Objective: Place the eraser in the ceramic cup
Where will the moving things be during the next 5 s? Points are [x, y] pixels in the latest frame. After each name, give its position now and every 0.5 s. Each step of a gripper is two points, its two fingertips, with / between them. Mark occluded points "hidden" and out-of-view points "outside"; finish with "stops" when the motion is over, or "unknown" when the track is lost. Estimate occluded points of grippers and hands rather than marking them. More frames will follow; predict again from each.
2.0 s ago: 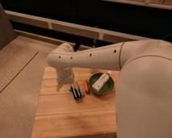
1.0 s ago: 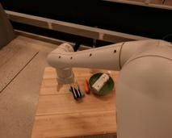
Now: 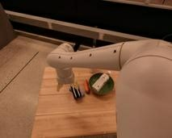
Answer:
robot's right gripper: [60, 90]/[77, 89] [63, 78]/[79, 72] [60, 69]/[76, 61] [68, 70]/[84, 64] [68, 75]/[82, 70] [66, 78]/[80, 73] [66, 78]/[80, 73] [67, 81]/[80, 76] [65, 84]/[77, 80] [61, 87]/[73, 83] [62, 84]/[73, 80]

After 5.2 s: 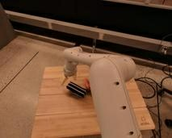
black and white striped eraser: [77, 89] [77, 89] [77, 89] [77, 89] [77, 89] [77, 90] [77, 90] [76, 89] [78, 76] [82, 63] [83, 60]
robot's right gripper: [62, 85]/[73, 80] [64, 88]/[75, 81] [66, 89]/[76, 82] [65, 89]/[74, 82] [65, 90]/[74, 83] [65, 91]/[74, 85] [68, 89]/[72, 86] [69, 86]/[70, 85] [72, 70]/[72, 70] [77, 58]/[77, 57] [76, 57]/[77, 56]

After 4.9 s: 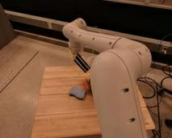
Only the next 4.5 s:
black and white striped eraser: [82, 63] [86, 48] [87, 47] [89, 49] [92, 53] [93, 53] [92, 53] [91, 54] [90, 55] [91, 60]
robot's right gripper: [76, 58]/[77, 57] [79, 42]/[80, 42] [82, 37]/[83, 37] [84, 46]/[85, 46] [89, 46]/[89, 45] [90, 46]/[91, 46] [89, 47]/[90, 46] [86, 47]/[89, 45] [81, 51]/[90, 45] [82, 51]/[91, 45]

